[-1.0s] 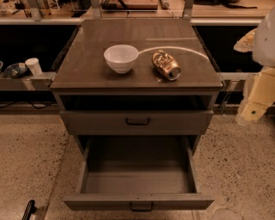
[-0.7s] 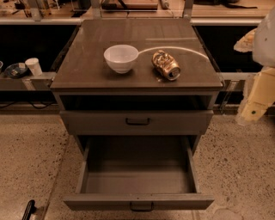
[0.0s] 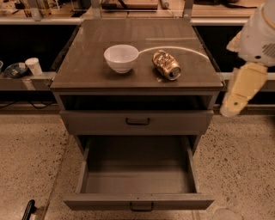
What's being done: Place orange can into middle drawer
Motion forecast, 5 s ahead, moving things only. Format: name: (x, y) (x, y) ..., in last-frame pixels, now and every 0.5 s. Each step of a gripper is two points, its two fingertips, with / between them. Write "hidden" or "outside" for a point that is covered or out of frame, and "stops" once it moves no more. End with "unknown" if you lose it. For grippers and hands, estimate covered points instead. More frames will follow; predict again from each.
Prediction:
crushed orange can: (166, 65) (165, 66) (164, 66) (166, 65) (166, 65) (165, 66) (164, 65) (162, 66) (156, 73) (147, 104) (144, 119)
robot gripper: (227, 113)/(228, 48) (190, 93)/(198, 47) (162, 80)/(173, 45) (153, 77)/(170, 47) (145, 76)/(172, 52) (151, 78)/(172, 60) (154, 76)/(168, 62) (154, 77)/(164, 64) (150, 88)/(157, 70) (143, 120)/(147, 99) (141, 135)/(144, 114)

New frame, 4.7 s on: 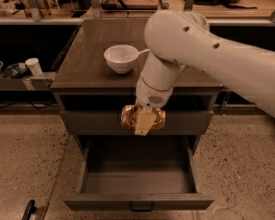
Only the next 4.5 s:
crushed orange can: (143, 118) (144, 120) (147, 131) (152, 143) (154, 146) (149, 152) (140, 166) (138, 170) (137, 172) (137, 173)
robot gripper: (140, 134)/(144, 113) (141, 136)/(144, 115) (144, 146)/(147, 127) (149, 156)/(151, 140) (152, 159)/(153, 143) (147, 164)/(149, 149) (139, 176)/(141, 163) (137, 180)/(139, 167) (137, 182)/(139, 169) (137, 182)/(139, 169)

